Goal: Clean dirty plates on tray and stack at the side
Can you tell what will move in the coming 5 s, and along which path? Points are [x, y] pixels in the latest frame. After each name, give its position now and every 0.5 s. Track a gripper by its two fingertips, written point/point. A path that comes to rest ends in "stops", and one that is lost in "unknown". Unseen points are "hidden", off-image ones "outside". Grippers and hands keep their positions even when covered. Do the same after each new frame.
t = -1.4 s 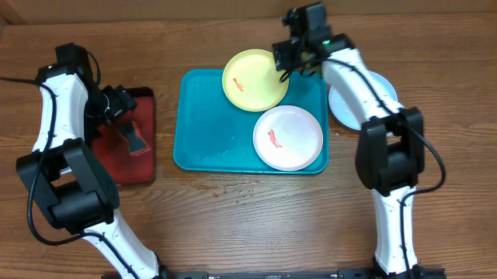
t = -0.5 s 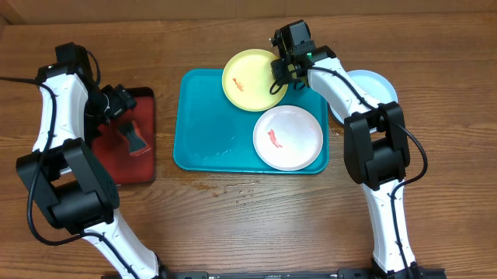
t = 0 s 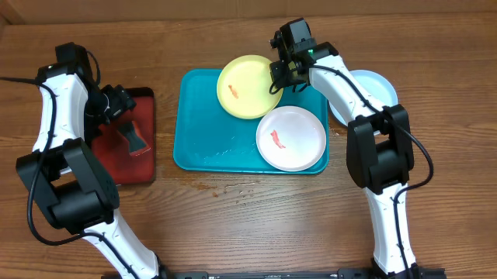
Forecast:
yellow plate: [250, 87] [237, 98] [224, 109] [210, 120] stops
red and dark sponge: [134, 138] [134, 138] [134, 138] [134, 138] [134, 138] [134, 139] [132, 139] [132, 146] [122, 131] [121, 116] [151, 96]
robot's left gripper: [103, 132]/[130, 110] [102, 133]/[131, 110] [106, 134]/[133, 111] [120, 139]/[139, 123] [122, 136]/[130, 130] [127, 155]/[146, 139] [118, 154]/[145, 132] [129, 144]/[129, 144] [116, 126]/[116, 126] [123, 140]/[123, 140] [155, 98]/[156, 98]
robot's right gripper: [279, 76]/[279, 76] [249, 95]/[249, 95] [247, 113]/[247, 113] stops

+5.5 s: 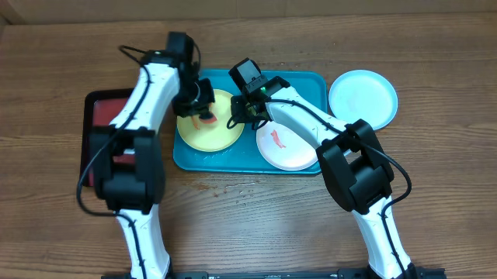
red and dark sponge: [206, 113] [208, 122] [187, 122] [209, 112] [206, 117] [203, 119] [209, 124] [194, 129] [199, 114] [212, 115] [201, 117]
robot's left gripper: [207, 111]/[207, 111] [205, 121]/[205, 121] [184, 120]/[185, 120] [208, 110]/[210, 110] [195, 113]/[215, 109] [201, 116]/[203, 116] [210, 121]/[210, 121] [187, 127]/[187, 127] [187, 115]/[187, 115] [224, 111]/[225, 111] [187, 129]/[187, 129]

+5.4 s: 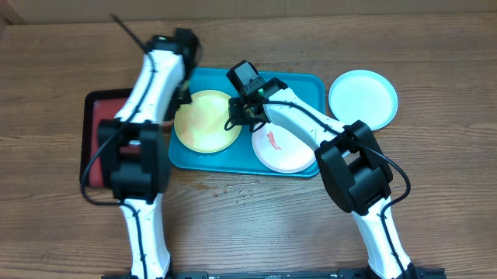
yellow plate: [207, 121] [208, 121] [214, 118] [229, 77] [235, 44] [236, 60] [316, 70] [366, 83] [362, 99] stops
red and dark sponge: [172, 113] [137, 133] [127, 138] stops
robot's left gripper: [156, 110]/[157, 110] [114, 131]/[114, 131] [116, 144]/[136, 129] [106, 136]/[136, 114] stops
robot's right gripper: [242, 116]/[242, 116] [243, 115]/[243, 115] [245, 114]/[245, 114] [263, 54]/[263, 54] [255, 22]/[255, 22] [253, 47]/[253, 47] [366, 55]/[366, 55] [407, 96]/[409, 97] [350, 90]/[368, 95] [297, 120]/[314, 110] [303, 127]/[317, 119]

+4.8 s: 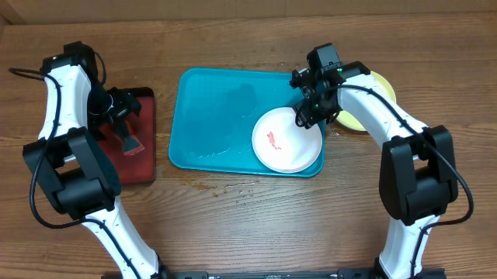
white plate: [287, 140] [287, 140] [283, 140] [281, 140] [271, 132] [256, 124] [239, 126] stops
red and dark sponge: [128, 139] [128, 139] [128, 139] [128, 139] [128, 139] [128, 139] [128, 139] [128, 142] [126, 135] [145, 116] [196, 102]
robot's left gripper: [107, 138]/[136, 115] [107, 138]/[136, 115] [107, 136]/[136, 114] [110, 136]/[138, 113] [116, 131]/[133, 117] [107, 140]/[135, 119] [109, 145]/[136, 125] [127, 140]/[127, 140] [117, 125]/[117, 125] [134, 119]/[135, 118] [197, 102]/[197, 102]
robot's right gripper: [300, 121]/[317, 111] [307, 131]/[317, 127] [309, 130]/[315, 129] [309, 131]/[313, 131] [300, 127]/[300, 127] [288, 118]/[288, 118] [270, 123]/[270, 123] [270, 121]/[271, 121] [271, 119]/[271, 119] [271, 120]/[271, 120] [271, 125]/[271, 125]

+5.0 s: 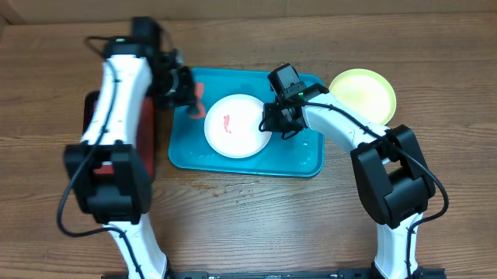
red and dark sponge: [196, 102] [231, 119] [237, 125] [236, 124] [233, 125] [221, 122] [238, 126] [220, 127] [227, 102] [170, 100] [136, 118]
robot's left gripper: [197, 102]/[197, 102] [241, 119]/[241, 119] [239, 122]/[239, 122] [239, 118]/[239, 118] [226, 126]/[226, 126] [226, 113]/[227, 113] [245, 126]/[245, 126] [214, 118]/[214, 118] [237, 92]/[237, 92] [157, 91]/[157, 91] [133, 126]/[133, 126]

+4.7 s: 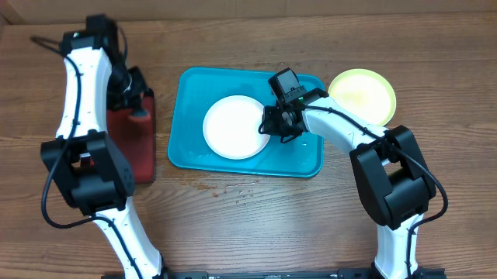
white plate: [237, 127] [237, 127] [238, 127] [244, 112] [254, 91] [283, 87] [312, 84] [336, 88] [357, 97] [361, 98] [361, 98]
red and dark sponge: [138, 109] [135, 124] [132, 135] stops
robot's left gripper: [136, 109]/[137, 109] [128, 129]/[131, 126] [126, 133]/[132, 129] [110, 128]/[141, 108] stops
robot's right gripper: [271, 128]/[271, 128] [271, 128]/[271, 128] [272, 129]/[272, 129] [278, 95]/[278, 95] [267, 78]/[267, 78] [259, 73]/[259, 73] [319, 82]/[319, 82] [406, 104]/[406, 104] [390, 104]/[405, 114] [352, 102]/[380, 115] [298, 112]/[335, 108]

